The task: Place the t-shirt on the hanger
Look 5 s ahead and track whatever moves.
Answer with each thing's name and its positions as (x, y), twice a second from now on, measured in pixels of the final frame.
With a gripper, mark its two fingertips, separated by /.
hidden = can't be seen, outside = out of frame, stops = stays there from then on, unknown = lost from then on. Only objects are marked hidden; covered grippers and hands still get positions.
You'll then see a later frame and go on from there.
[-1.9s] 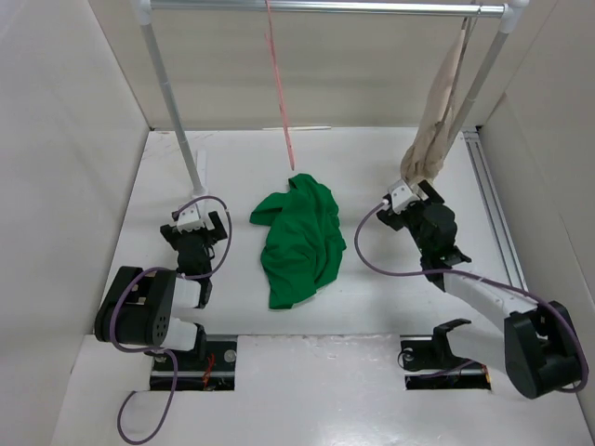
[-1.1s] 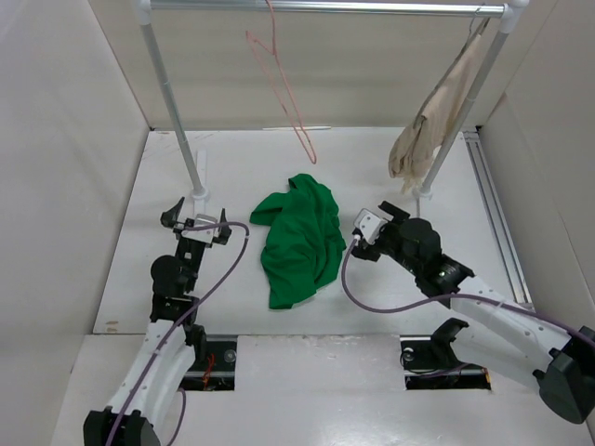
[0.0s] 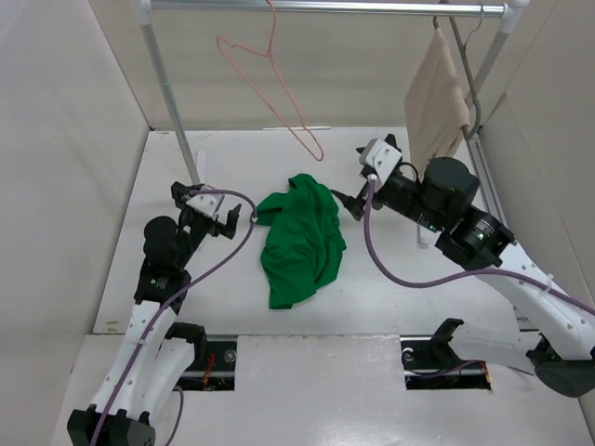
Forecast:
green t-shirt: (300, 239) (300, 239) (300, 239) (318, 238) (329, 238) (316, 248) (306, 256) stops
pink wire hanger: (271, 87) (284, 82) (276, 85) (275, 86) (281, 84) (282, 86) (282, 85) (274, 88) (274, 87) (276, 86) (268, 87)
robot's left gripper: (204, 184)/(240, 203) (208, 190)/(242, 209) (205, 195)/(240, 213) (217, 199)/(244, 217) (222, 201)/(247, 221) (217, 200)/(240, 218) (228, 211)/(249, 233) (231, 216)/(252, 238) (225, 215)/(249, 235) (223, 211)/(248, 231) (221, 210)/(246, 230)
robot's right gripper: (330, 188)/(354, 150) (318, 240)/(332, 211) (307, 227)/(307, 227) (368, 222)/(375, 211) (325, 212)/(337, 192) (316, 208)/(316, 208) (283, 227)/(283, 217) (311, 257)/(315, 227) (325, 211)/(343, 172) (258, 86)/(298, 53) (262, 82)/(298, 64)

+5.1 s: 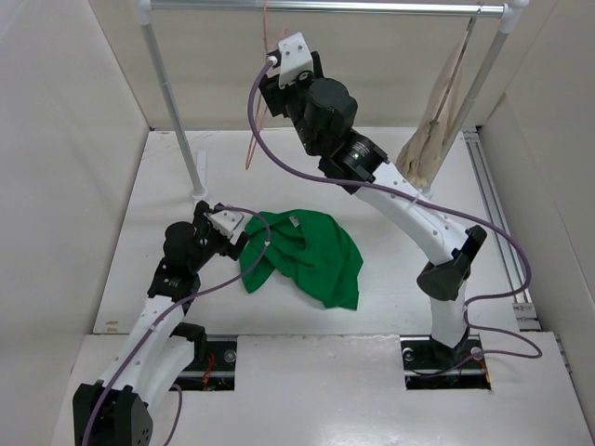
pink wire hanger: (266, 87) (266, 84) (269, 81) (283, 68) (292, 71) (292, 82) (317, 71) (306, 67) (286, 64) (273, 78) (295, 136)
robot's left gripper: (220, 211)/(246, 231) (220, 213)/(246, 233) (220, 216)/(246, 235) (219, 216)/(246, 235) (220, 216)/(247, 235) (219, 215)/(247, 234) (219, 214)/(247, 233) (219, 214)/(247, 233) (229, 221)/(251, 238) (236, 215)/(256, 233) (235, 218)/(255, 235)
robot's right gripper: (269, 78)/(297, 65) (267, 78)/(301, 62) (250, 65)/(295, 52) (241, 83)/(281, 74) (268, 86)/(304, 81) (290, 90)/(316, 87) (311, 75)/(315, 74) (304, 73)/(304, 73) (291, 80)/(291, 80) (282, 79)/(282, 79) (307, 155)/(307, 155)

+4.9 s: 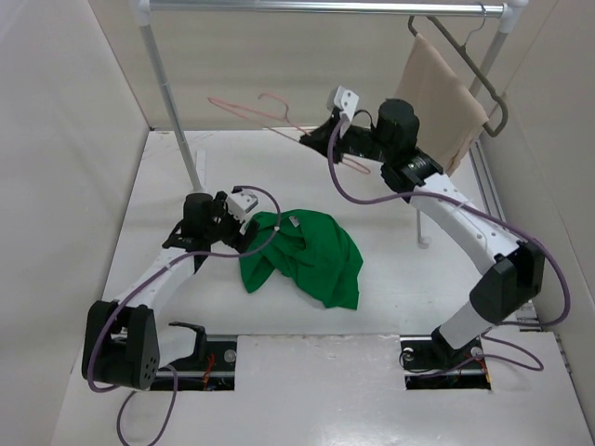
green t-shirt: (305, 255) (305, 255) (304, 254) (302, 252) (302, 252) (295, 247) (291, 243) (290, 241) (288, 246) stops
pink wire hanger: (288, 130) (327, 164) (344, 195) (347, 225) (332, 225) (324, 218) (314, 206) (305, 205) (299, 215) (300, 222) (300, 216)
robot's left gripper: (235, 216)/(255, 234) (234, 222)/(251, 237) (249, 210)/(250, 211) (258, 199)/(259, 199) (261, 203)/(262, 204) (267, 186)/(268, 187) (290, 183)/(291, 185) (282, 178)/(285, 198) (234, 167)/(241, 200) (238, 185)/(237, 216) (260, 207)/(256, 224)
robot's right gripper: (299, 139)/(299, 139) (333, 170)/(333, 170) (352, 198)/(352, 198) (359, 232)/(359, 232) (343, 232)/(343, 232) (327, 227)/(327, 227) (320, 212)/(320, 212) (317, 211)/(317, 211) (314, 218)/(314, 218) (314, 225)/(314, 225) (312, 219)/(312, 219)

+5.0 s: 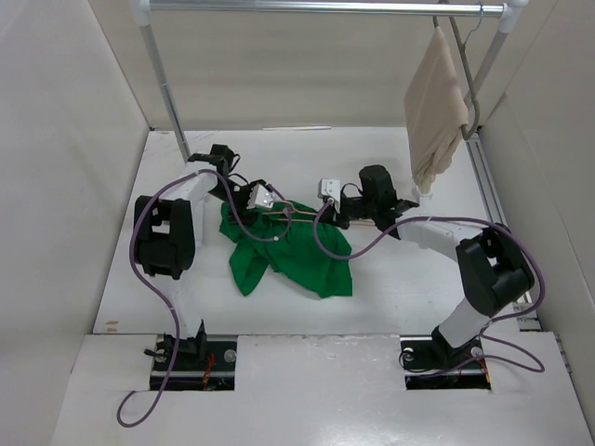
green t-shirt: (288, 246) (287, 245) (284, 240) (277, 235) (277, 236) (277, 236) (288, 238) (290, 237) (296, 232) (296, 230) (292, 230)
pink wire hanger: (300, 216) (298, 201) (292, 185) (282, 175) (282, 178) (282, 177) (278, 183) (273, 193) (280, 187) (282, 188) (284, 194)
robot's left gripper: (260, 207)/(256, 224) (261, 208)/(260, 211) (266, 197)/(266, 199) (259, 190)/(259, 192) (260, 195)/(261, 196) (260, 196)/(261, 198) (253, 201)/(254, 203) (242, 206)/(242, 208) (246, 192)/(246, 194) (244, 187)/(244, 189) (254, 195)/(254, 197)
robot's right gripper: (312, 219)/(312, 219) (306, 201)/(306, 201) (297, 189)/(298, 183) (314, 197)/(329, 165) (288, 231)/(295, 218) (287, 233)/(296, 223) (331, 222)/(331, 222) (358, 213)/(358, 213) (367, 196)/(367, 196) (360, 188)/(360, 188) (332, 191)/(336, 181)

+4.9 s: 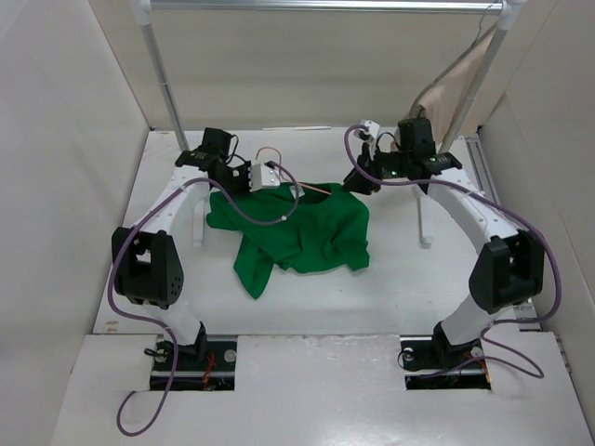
green t-shirt: (292, 230) (290, 234) (289, 234) (294, 233) (297, 219) (294, 200) (273, 182) (241, 153) (239, 145) (229, 127) (240, 136)
pink wire hanger: (283, 192) (289, 201) (289, 203) (297, 193) (298, 166) (292, 141) (266, 107) (235, 74) (232, 65) (239, 51) (240, 55)
robot's left gripper: (252, 193)/(252, 195) (262, 201)/(262, 203) (257, 201)/(257, 203) (253, 185)/(255, 194) (218, 153)/(237, 176) (215, 120)/(236, 147) (213, 134)/(229, 169) (217, 147)/(229, 184) (219, 152)/(231, 188) (220, 153)/(232, 190) (222, 160)/(233, 196)
robot's right gripper: (339, 188)/(342, 182) (310, 207)/(313, 185) (307, 200)/(307, 200) (321, 192)/(321, 192) (320, 156)/(320, 156) (306, 136)/(306, 136) (288, 111)/(288, 111) (251, 57)/(251, 57) (247, 70)/(247, 70) (248, 52)/(248, 52) (254, 64)/(254, 64)

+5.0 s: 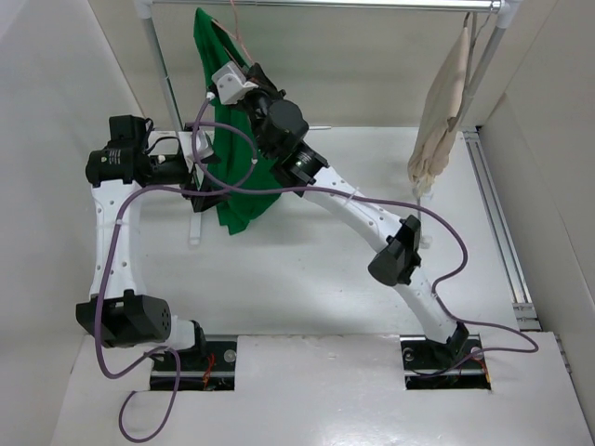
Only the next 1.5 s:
green t-shirt: (241, 137) (244, 146) (249, 150) (250, 151)
pink wire hanger: (240, 55) (236, 71) stops
robot's left gripper: (222, 160)/(233, 196) (222, 162)/(233, 198) (194, 173)/(214, 201) (182, 213)/(204, 239)
robot's right gripper: (254, 64)/(254, 64) (233, 96)/(264, 64) (313, 143)/(347, 107) (342, 226)/(368, 208)

